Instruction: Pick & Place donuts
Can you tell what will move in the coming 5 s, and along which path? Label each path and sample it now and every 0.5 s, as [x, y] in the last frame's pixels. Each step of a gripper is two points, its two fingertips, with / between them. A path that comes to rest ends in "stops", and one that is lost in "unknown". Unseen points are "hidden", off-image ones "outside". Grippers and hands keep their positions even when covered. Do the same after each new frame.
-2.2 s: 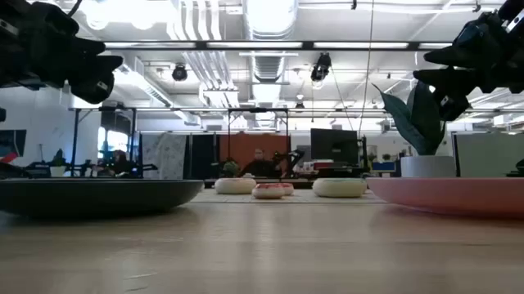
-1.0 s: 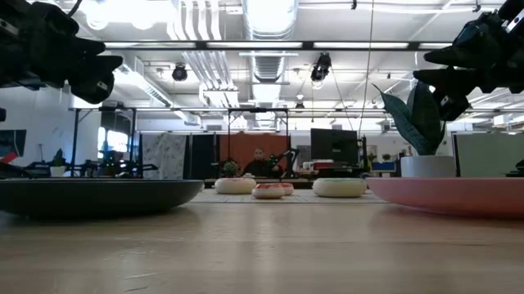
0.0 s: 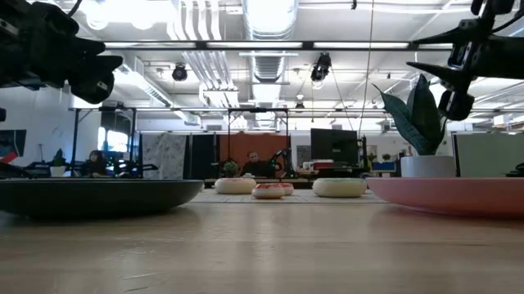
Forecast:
pale green iced donut: [339, 188] [339, 188] [339, 188] [339, 188] [339, 188] [339, 188] [339, 188] [339, 188] [339, 188] [334, 188] [317, 181]
large pink iced donut: [235, 186] [235, 186] [235, 186] [235, 186] [235, 186] [235, 186] [235, 186] [235, 186] [235, 186] [232, 186] [224, 185]
small red iced donut: [268, 191] [268, 191] [268, 191] [268, 191] [268, 191] [268, 191] [268, 191] [268, 191] [268, 191] [263, 191] [253, 190]
small pink iced donut: [281, 189] [281, 189] [281, 189] [281, 189] [281, 189] [281, 189] [281, 189] [281, 189] [281, 189] [277, 189] [268, 189]
light woven placemat: [288, 196] [288, 196] [288, 196] [288, 196] [288, 196] [288, 196] [288, 196] [288, 196] [288, 196] [284, 196] [275, 196]
robot's right gripper: [409, 45]/[406, 61] [406, 45]/[403, 61] [390, 77]/[391, 93] [382, 119]/[399, 135] [355, 145]/[378, 156] [334, 138]/[357, 148] [329, 125]/[351, 135] [336, 135]/[359, 143] [347, 169]/[370, 178] [329, 189]/[352, 197] [323, 183]/[333, 186]

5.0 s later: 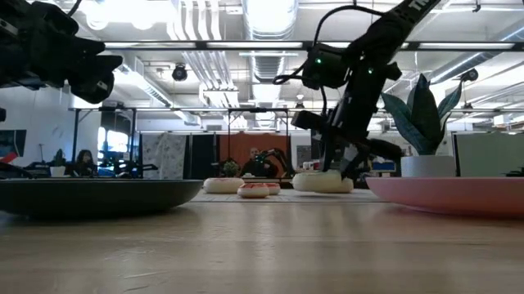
pale green iced donut: [317, 181] [315, 156] [345, 157] [413, 167] [413, 177] [404, 182] stops
robot's right gripper: [323, 183]/[333, 186] [308, 148]/[308, 148] [358, 155]/[358, 155] [413, 172]/[413, 172] [409, 170]/[417, 176] [360, 128]/[362, 135] [332, 145]/[340, 145] [325, 176]/[335, 171] [325, 179]/[333, 175] [322, 181]/[331, 179] [328, 192]/[334, 188]

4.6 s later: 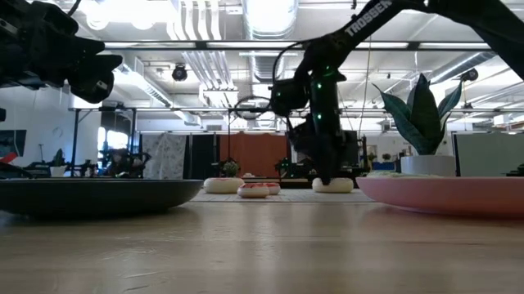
white iced donut: [332, 185] [334, 185] [332, 156] [425, 128] [483, 166] [489, 169] [494, 189] stops
robot's left gripper: [117, 71]/[105, 62] [117, 71]/[104, 62] [117, 71]/[104, 62] [117, 71]/[104, 62] [117, 71]/[105, 62] [117, 71]/[104, 62] [117, 71]/[105, 62] [117, 71]/[105, 62] [117, 71]/[104, 61] [117, 71]/[105, 62] [119, 41]/[106, 30]
robot's right gripper: [327, 187]/[335, 182] [330, 193]/[335, 190] [330, 158]/[330, 158] [427, 133]/[427, 133] [484, 173]/[484, 173] [493, 174]/[495, 176] [470, 149]/[477, 151] [445, 126]/[454, 131] [373, 89]/[385, 97] [360, 86]/[369, 93] [359, 89]/[368, 94]

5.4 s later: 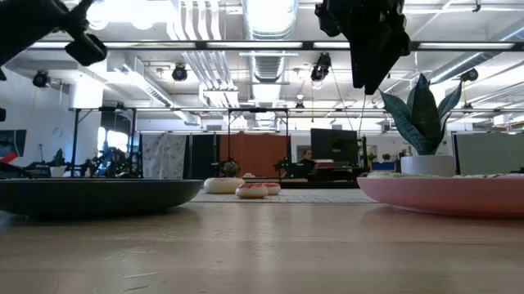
large pink iced donut: [224, 185] [224, 185] [224, 185] [224, 185] [224, 185] [224, 185] [225, 185] [226, 185] [225, 184] [224, 182] [163, 135]
robot's left gripper: outside [155, 85]/[158, 73] [165, 123]/[172, 113] [197, 151]/[204, 146] [205, 174]/[216, 169] [210, 186]/[222, 180] [217, 177]/[218, 177] [213, 172]/[219, 170] [215, 180]/[225, 176] [218, 180]/[219, 179] [161, 135]/[161, 135]
robot's right gripper: [359, 89]/[368, 95] [347, 91]/[358, 97] [325, 96]/[337, 103] [325, 97]/[337, 103] [323, 97]/[336, 103] [323, 99]/[334, 104] [314, 101]/[323, 105] [312, 98]/[324, 103] [311, 97]/[322, 103] [311, 99]/[322, 103] [303, 96]/[315, 101]

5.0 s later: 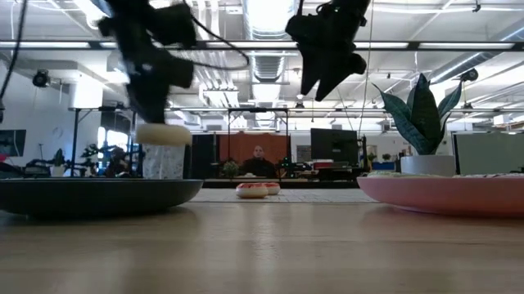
large pink iced donut: [163, 135] [86, 169] [90, 172] [145, 158] [265, 102] [313, 44] [323, 38] [342, 52] [400, 90] [459, 129] [499, 154]
robot's left gripper: [161, 135]/[161, 135] [99, 165]/[99, 165] [101, 167]/[100, 162] [146, 146]/[146, 145] [273, 104]/[273, 104] [305, 45]/[305, 45] [310, 45]/[310, 45] [311, 57]/[315, 39] [242, 120]/[246, 110] [197, 116]/[198, 104] [187, 85]/[191, 68]
robot's right gripper: [303, 96]/[315, 101] [283, 81]/[297, 93] [283, 81]/[298, 94] [288, 72]/[302, 85] [357, 32]/[376, 50] outside/[354, 28] [325, 6]/[343, 50] [337, 40]/[342, 51] [426, 83]/[427, 84] [482, 123]/[487, 128] [478, 112]/[497, 139]

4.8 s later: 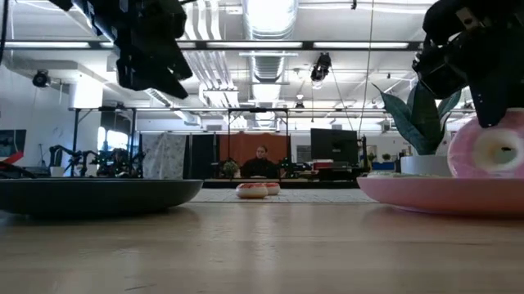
pale green iced donut: [404, 182] [404, 182] [404, 182] [404, 182] [404, 182] [404, 182] [404, 182] [404, 182] [403, 182] [389, 182] [389, 182]
white iced donut: hidden hidden [494, 189] [494, 189] [494, 189] hidden [494, 189] hidden hidden [473, 189] [473, 189]
large pink iced donut: [494, 152] [507, 158] [521, 164] [522, 165] [522, 165] [506, 161] [476, 140] [478, 162] [474, 168] [454, 166] [454, 166]
pink plate: [463, 196] [463, 196] [463, 196] [463, 196] [463, 196] [463, 196] [463, 196] [463, 196] [462, 196] [445, 196] [445, 196]
robot's left gripper: [185, 91]/[189, 75] [189, 93]/[193, 77] [189, 95]/[194, 80] [188, 100]/[193, 86] [191, 97]/[196, 83] [191, 97]/[196, 83] [191, 97]/[196, 83] [191, 97]/[196, 83] [192, 98]/[198, 84] [219, 136]/[228, 122] [236, 172]/[247, 166]
robot's right gripper: [494, 127]/[513, 146] [486, 131]/[499, 149] outside/[509, 55] outside outside outside [483, 105]/[483, 106] [488, 150]/[489, 152] [469, 159]/[475, 166] [444, 126]/[447, 138] [439, 118]/[442, 129]

